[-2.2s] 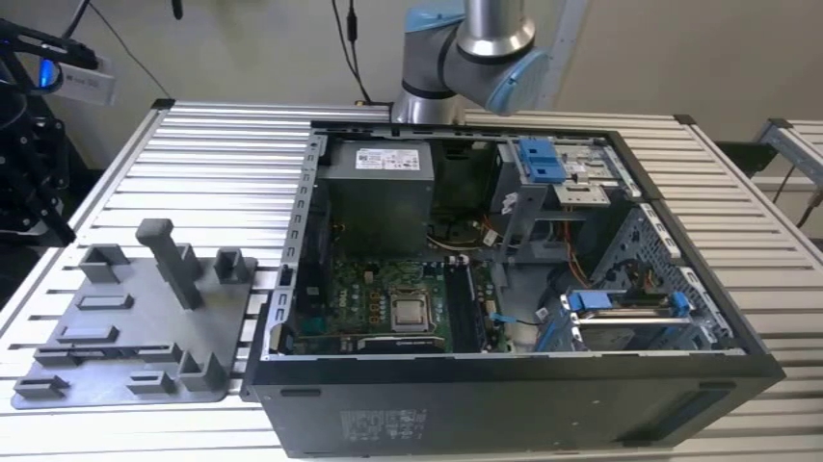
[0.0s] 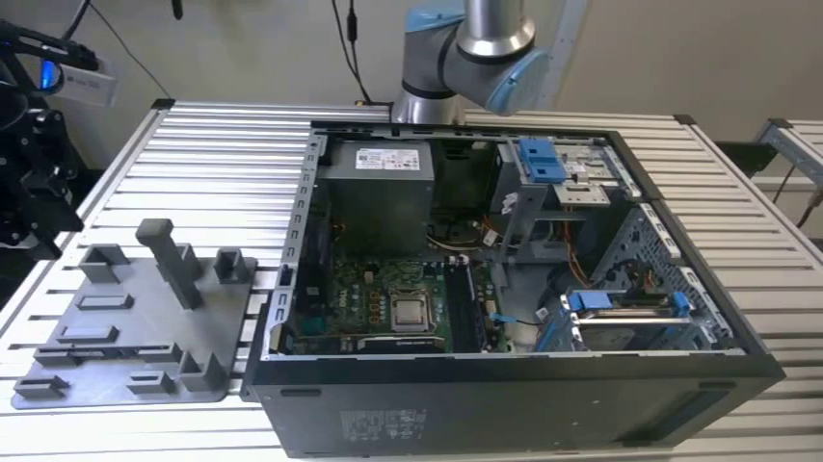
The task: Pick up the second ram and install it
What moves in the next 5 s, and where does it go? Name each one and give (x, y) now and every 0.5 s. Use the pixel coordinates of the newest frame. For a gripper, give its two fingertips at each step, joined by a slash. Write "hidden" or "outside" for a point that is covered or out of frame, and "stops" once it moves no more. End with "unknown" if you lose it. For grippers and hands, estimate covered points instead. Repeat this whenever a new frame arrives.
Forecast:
gripper: (62, 234)/(46, 265) (68, 239)/(52, 270) (73, 236)/(58, 266) (76, 240)/(61, 270) (71, 245)/(57, 275) (69, 252)/(54, 282) (69, 259)/(54, 289) (69, 269)/(53, 300) (73, 276)/(57, 307) (78, 281)/(63, 312) (82, 285)/(68, 315)

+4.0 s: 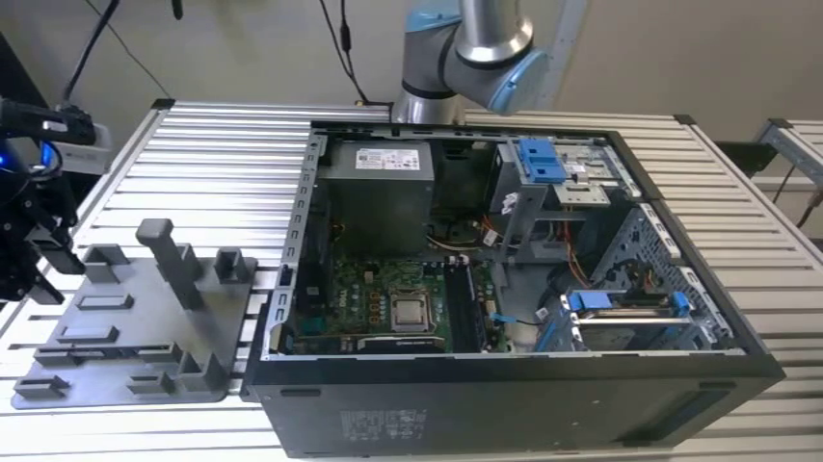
gripper: (73, 276)/(57, 307) (78, 281)/(63, 312) (82, 285)/(68, 315) (86, 288)/(72, 318) (90, 291)/(76, 321) (94, 295)/(81, 325) (98, 299)/(85, 329) (102, 303)/(89, 333) (105, 307)/(93, 337) (108, 311)/(97, 340) (111, 314)/(100, 343)

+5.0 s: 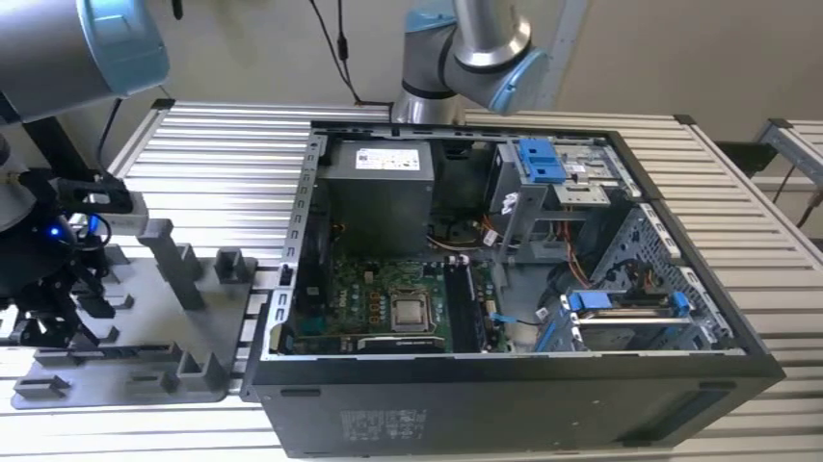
gripper: (111, 314)/(100, 343) (112, 318)/(101, 347) (115, 322)/(104, 350) (116, 325)/(106, 353) (117, 328)/(107, 356) (117, 331)/(108, 359) (119, 333)/(110, 361) (119, 334)/(110, 361) (120, 334)/(111, 362) (118, 340)/(113, 355) (117, 344)/(115, 352)

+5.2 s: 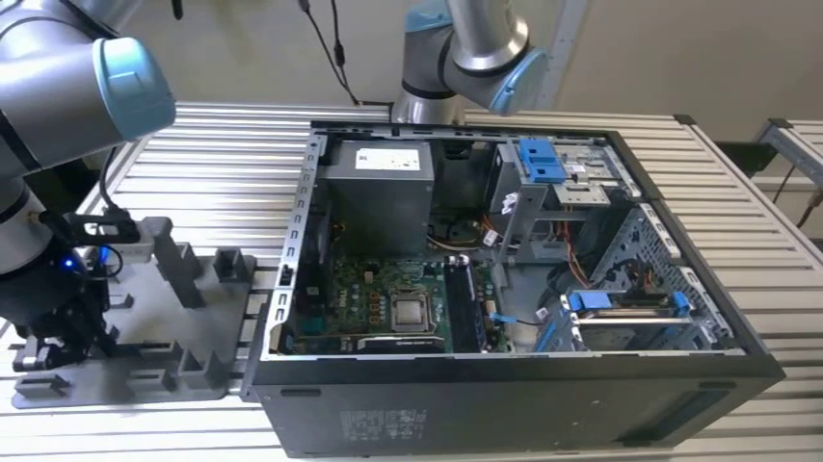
RAM stick: (105, 350) (105, 350) (105, 350) (105, 350) (105, 350) (103, 348) (101, 346) (99, 344) (97, 342) stops
gripper: (116, 346)/(115, 349) (116, 346)/(115, 350) (116, 346)/(115, 350) (116, 346)/(115, 350) (117, 346)/(116, 350) (116, 346)/(115, 349) (112, 343)/(111, 347) (109, 341)/(108, 344) (105, 338)/(104, 342) stops

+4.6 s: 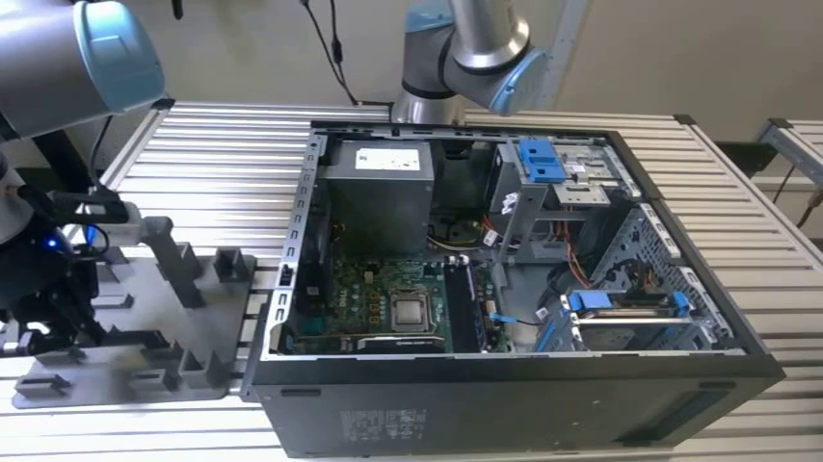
RAM stick: (94, 340) (92, 338) (91, 336) (89, 333) (86, 330) (84, 327) (82, 324) (78, 321) (76, 317) (73, 313) (69, 308)
gripper: (103, 337)/(102, 340) (102, 336)/(101, 339) (100, 334)/(98, 337) (96, 332)/(95, 335) (92, 329)/(91, 332) (88, 326)/(87, 329) (85, 324)/(84, 327) (82, 321)/(80, 325) (78, 319)/(76, 322) (73, 315)/(71, 319) (67, 311)/(66, 315)

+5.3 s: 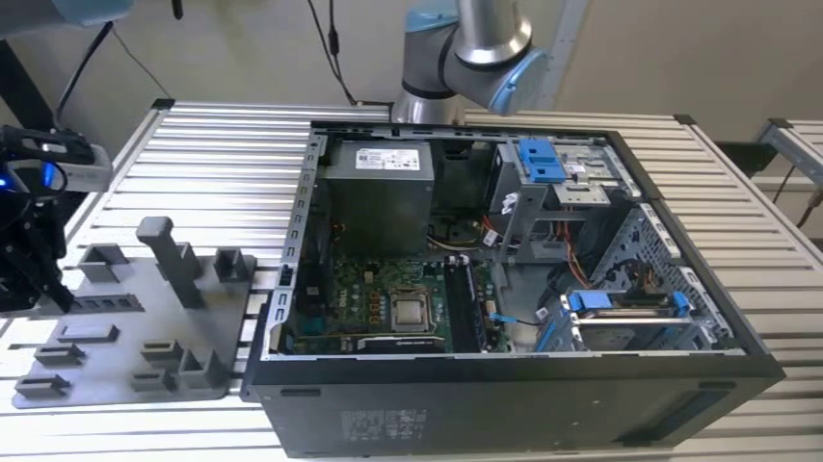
RAM stick: (67, 305) (64, 302) (60, 299) (57, 296) (54, 291) (51, 288) (48, 284) (45, 281) (42, 277) (39, 273) (37, 271)
gripper: (65, 309)/(63, 313) (60, 306)/(58, 309) (56, 303)/(55, 307) (52, 300)/(51, 304) (48, 297)/(46, 301) (44, 294)/(42, 298) (40, 291)/(38, 295) (36, 289)/(34, 292) (32, 286)/(30, 290) (27, 282)/(25, 286) (22, 279)/(20, 283)

